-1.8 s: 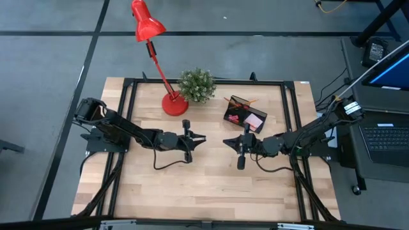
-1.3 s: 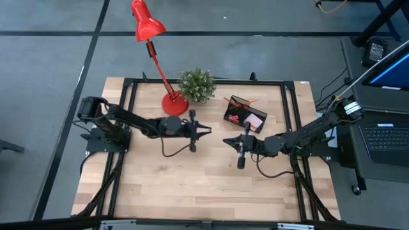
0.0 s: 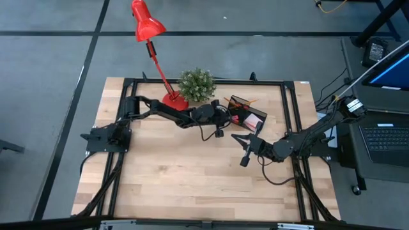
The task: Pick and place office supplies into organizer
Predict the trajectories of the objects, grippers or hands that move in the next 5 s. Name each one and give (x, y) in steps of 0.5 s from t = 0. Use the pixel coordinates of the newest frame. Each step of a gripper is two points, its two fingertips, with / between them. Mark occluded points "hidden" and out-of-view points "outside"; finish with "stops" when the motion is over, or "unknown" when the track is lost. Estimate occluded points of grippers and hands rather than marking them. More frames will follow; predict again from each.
robot's left gripper: (232, 117)/(232, 119) (231, 113)/(231, 115) (231, 113)/(231, 115) (230, 113)/(231, 115) (230, 113)/(230, 115) (229, 113)/(230, 116) (230, 112)/(231, 116) (231, 119)/(231, 119) (206, 125)/(206, 125) (176, 123)/(176, 123) (165, 117)/(165, 117)
robot's right gripper: (231, 135)/(232, 135) (231, 135)/(232, 135) (231, 135)/(232, 135) (231, 135)/(232, 135) (231, 135)/(232, 135) (231, 135)/(232, 135) (231, 135)/(232, 135) (232, 138)/(232, 138) (231, 149)/(231, 149) (236, 148)/(236, 148) (248, 131)/(248, 131)

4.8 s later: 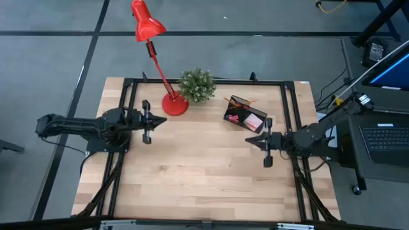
robot's right gripper: (245, 140)/(245, 140) (250, 128)/(250, 128) (255, 130)/(255, 130) (254, 131)/(254, 131) (254, 133)/(254, 133) (257, 137)/(257, 137) (257, 138)/(257, 137) (257, 138)/(257, 137) (260, 134)/(260, 133) stops

